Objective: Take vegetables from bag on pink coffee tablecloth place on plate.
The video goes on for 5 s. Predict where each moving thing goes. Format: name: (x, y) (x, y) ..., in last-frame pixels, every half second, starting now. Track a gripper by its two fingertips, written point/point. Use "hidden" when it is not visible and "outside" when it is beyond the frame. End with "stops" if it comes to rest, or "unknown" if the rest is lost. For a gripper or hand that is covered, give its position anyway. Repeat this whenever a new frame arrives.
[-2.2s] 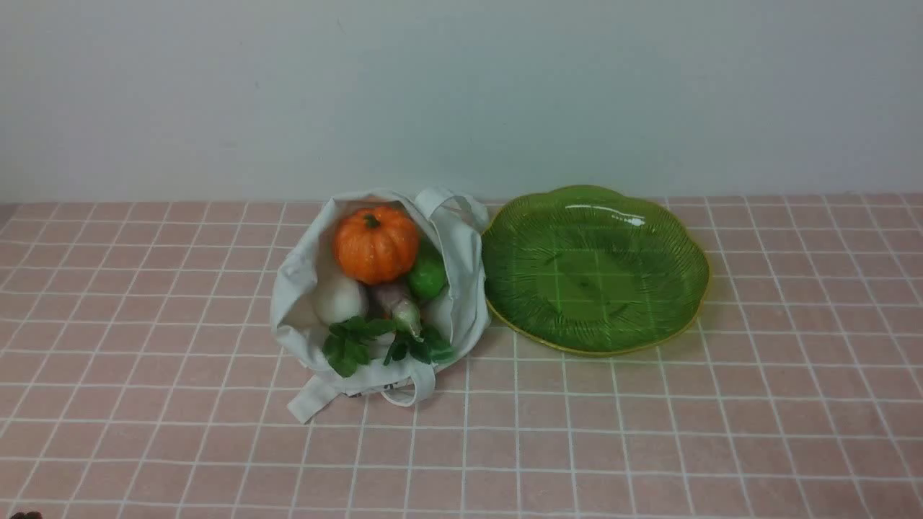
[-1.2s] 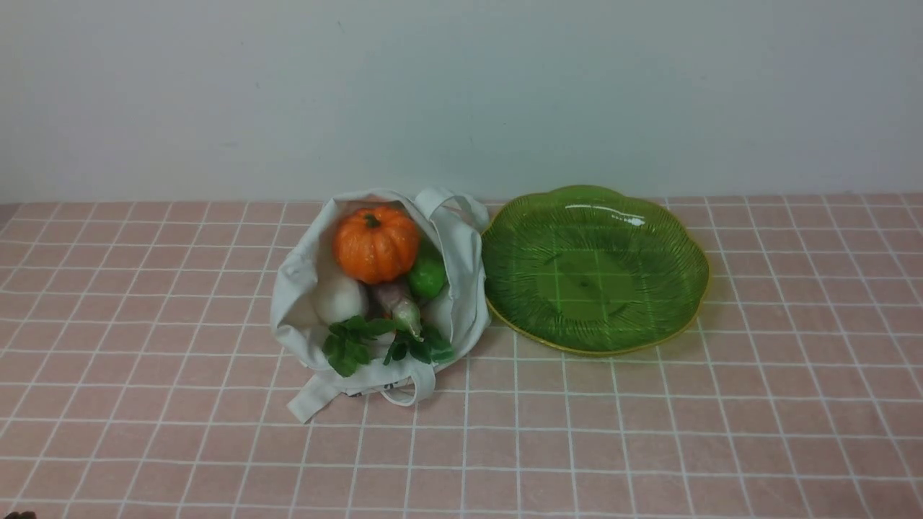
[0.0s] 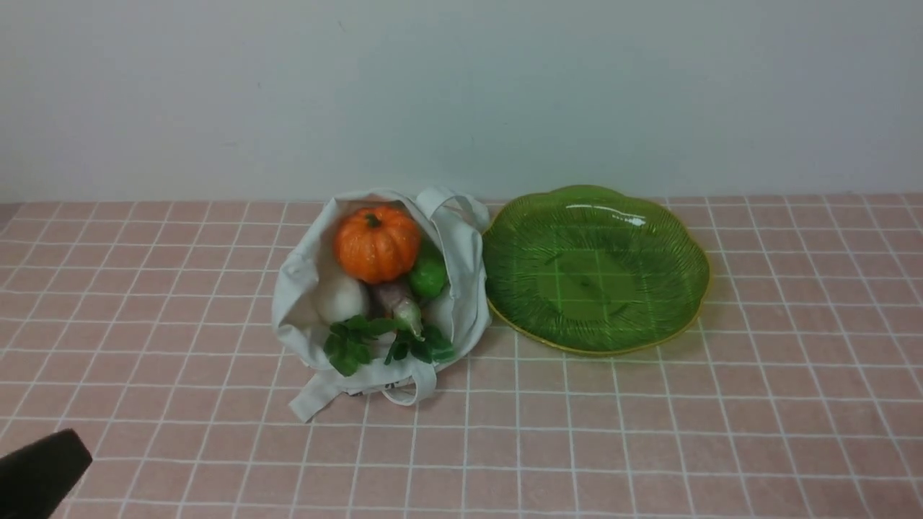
orange pumpkin: (376, 244) (376, 244) (377, 243) (381, 237) (387, 231) (386, 235) (382, 235) (382, 245) (406, 254) (542, 247) (610, 253)
robot's left gripper: (72, 450)/(72, 450) (205, 332)/(245, 329) (359, 270)/(408, 278) (353, 258)/(401, 265) (375, 269)/(380, 269) (365, 257)/(377, 257) (349, 231)/(417, 227) (357, 227)/(411, 224) (346, 237)/(406, 235) (513, 233)/(575, 239) (601, 235)/(656, 249)

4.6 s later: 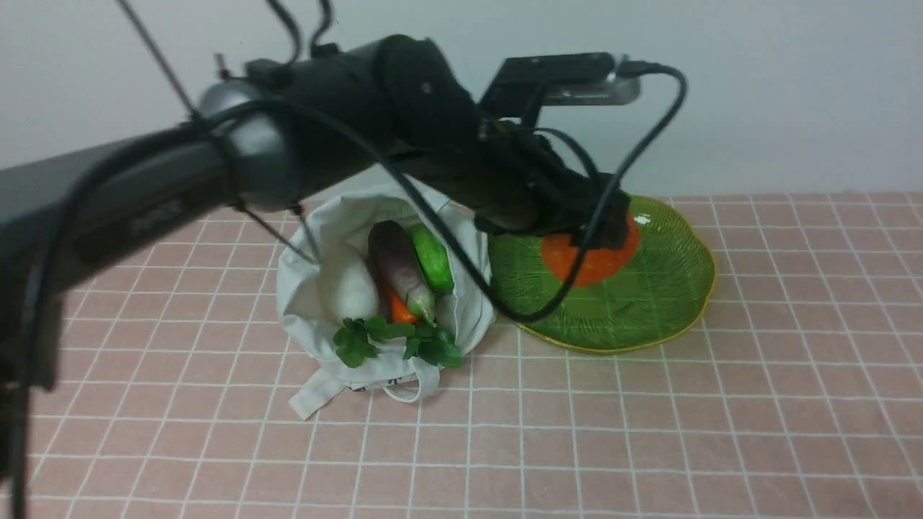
orange pumpkin: (590, 242) (615, 255) (611, 308) stops
robot's left gripper: (557, 227)/(619, 235) (600, 236)/(654, 248) (602, 213)/(661, 227) (555, 115)/(572, 126) (226, 72)/(226, 72) (223, 371)/(223, 371) (228, 399)/(228, 399) (181, 422)/(181, 422) outside outside outside

